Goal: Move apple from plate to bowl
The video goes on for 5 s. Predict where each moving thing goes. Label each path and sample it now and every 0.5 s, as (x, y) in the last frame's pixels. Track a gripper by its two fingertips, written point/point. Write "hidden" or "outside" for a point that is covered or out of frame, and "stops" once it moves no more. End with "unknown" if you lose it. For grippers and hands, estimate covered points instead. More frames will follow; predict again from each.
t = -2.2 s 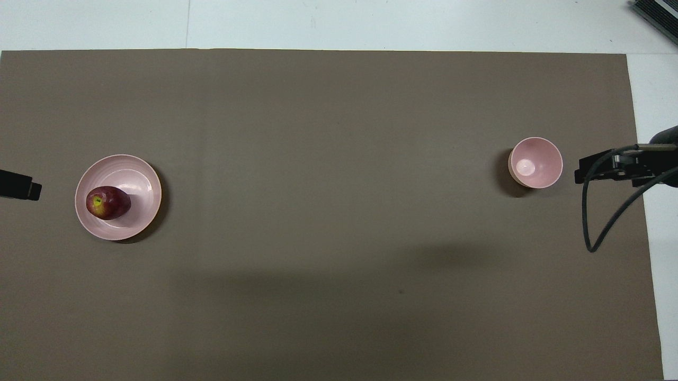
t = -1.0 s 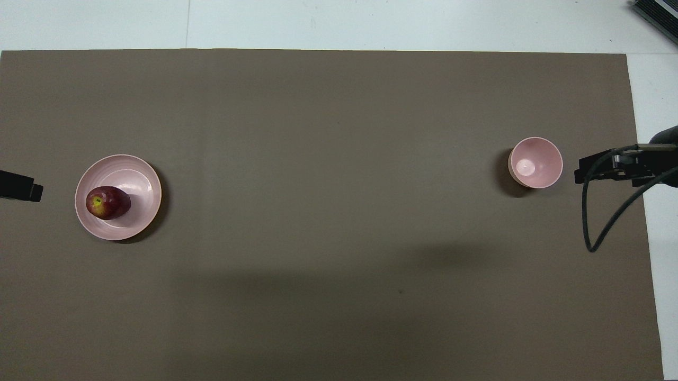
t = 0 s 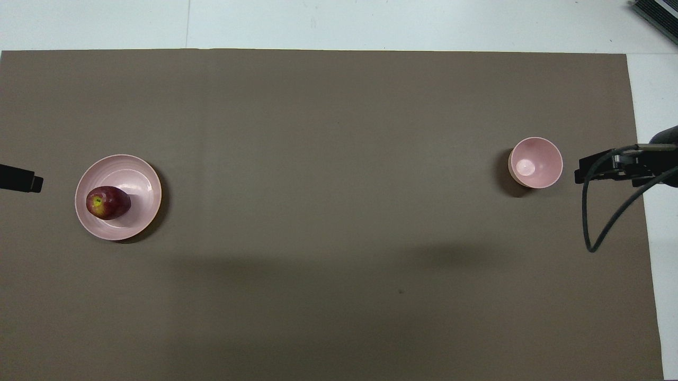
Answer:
red apple: (108, 202) (108, 202) (108, 202) (108, 202) (108, 202) (107, 202) (105, 198) (124, 191) (189, 186) (237, 178) (266, 174)
robot's left gripper: (34, 184)/outside (64, 180)/(12, 174) (93, 183)/(49, 179) (109, 191)/(70, 189) (116, 197)/(79, 197) (119, 200)/(87, 201) (116, 196)/(87, 197) (125, 190)/(95, 190) (199, 181)/(177, 185) (238, 169)/(222, 179) (268, 167)/(253, 178)
robot's right gripper: (633, 180)/(579, 177) (633, 180)/(579, 177) (634, 180)/(580, 177) (633, 181)/(579, 177) (580, 192)/(531, 184) (488, 201)/(448, 180) (438, 207)/(408, 173) (406, 203)/(384, 162) (370, 189)/(360, 143) (323, 186)/(322, 141) (289, 183)/(295, 136)

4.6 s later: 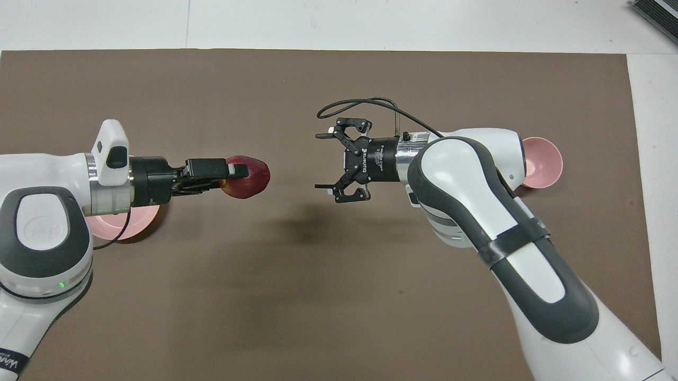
red apple: (245, 177) (270, 174) (282, 166) (290, 160) (291, 160) (294, 161) (309, 165) (392, 186) (471, 200) (534, 191) (559, 179)
robot's left gripper: (244, 169)/(229, 179) (271, 165)/(255, 176) (271, 151)/(256, 165) (292, 151)/(276, 164) (293, 150)/(276, 164) (302, 155)/(280, 171) (279, 153)/(255, 165) (212, 180)/(177, 180) (132, 170)/(85, 162) (50, 179)/outside (39, 184)/outside
robot's right gripper: (317, 184)/(317, 139) (291, 182)/(297, 136) (288, 182)/(294, 136) (286, 183)/(292, 136) (283, 179)/(287, 140) (283, 179)/(287, 140) (300, 183)/(301, 144) (396, 205)/(385, 171) (473, 214)/(452, 188) (545, 200)/(517, 183) (574, 182)/(544, 171)

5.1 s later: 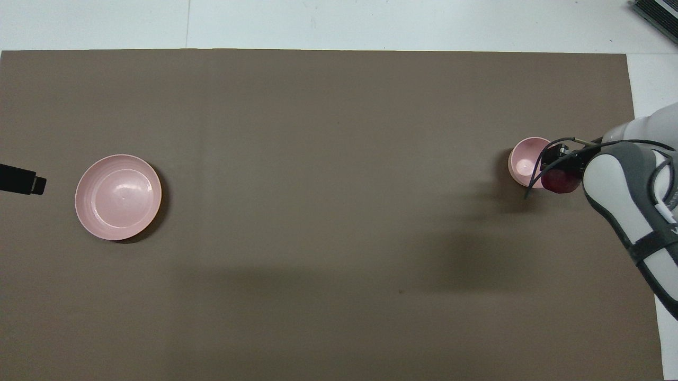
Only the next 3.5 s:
red apple: (560, 177) (539, 172) (538, 166) stops
robot's left gripper: (37, 185)/outside (30, 191)/outside stops
robot's right gripper: (571, 177)/(542, 167) (552, 168)/(522, 159) (571, 155)/(534, 147) (598, 151)/(555, 144) (653, 176)/(601, 169) (663, 192)/(608, 185) (667, 186)/(612, 180) outside/(619, 181)

